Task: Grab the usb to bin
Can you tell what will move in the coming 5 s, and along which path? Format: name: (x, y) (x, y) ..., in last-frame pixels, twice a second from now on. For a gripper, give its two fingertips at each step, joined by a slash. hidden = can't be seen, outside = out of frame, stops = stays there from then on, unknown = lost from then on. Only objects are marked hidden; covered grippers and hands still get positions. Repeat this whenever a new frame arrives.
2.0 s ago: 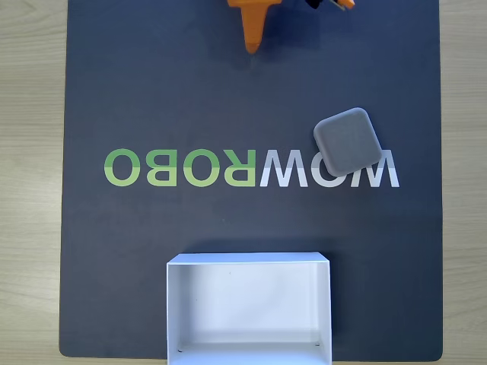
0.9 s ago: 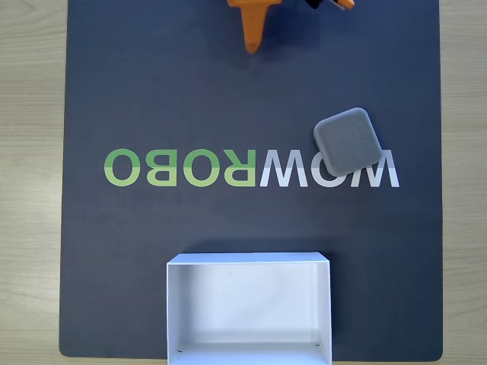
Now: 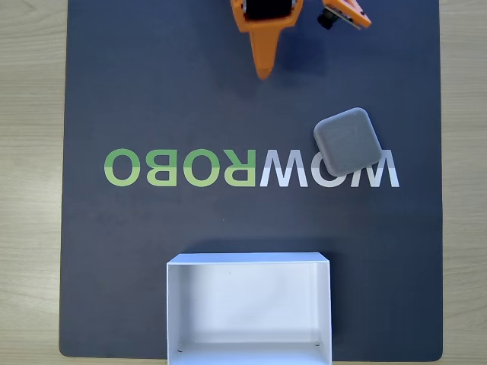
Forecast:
gray rounded square USB case: (348, 142) (348, 142) (348, 142) (348, 142) (348, 142) (347, 144) (347, 148) (346, 152) (273, 162) (152, 176) (152, 208)
gripper: (268, 75)/(267, 74) (322, 81)/(321, 79) (329, 80)/(300, 32) (319, 81)/(280, 14) (326, 97)/(289, 37) (329, 93)/(292, 36) (329, 99)/(301, 56) (333, 110)/(309, 75) (352, 146)/(322, 104) (174, 137)/(174, 82) (178, 169)/(177, 113)

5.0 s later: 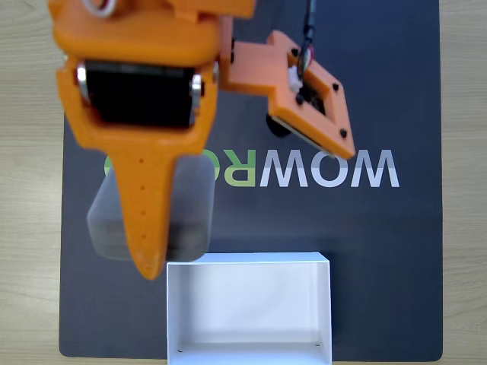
gray rounded square USB case: (152, 208) (189, 355) (207, 337) (225, 319) (232, 313) stops
gripper: (178, 169)/(177, 113) (206, 311)/(200, 261) (234, 301)/(223, 257) (240, 294)/(221, 230) (232, 331)/(209, 236) (192, 188)/(192, 182) (264, 79)/(258, 65) (260, 57)/(260, 56) (258, 47)/(258, 47) stops

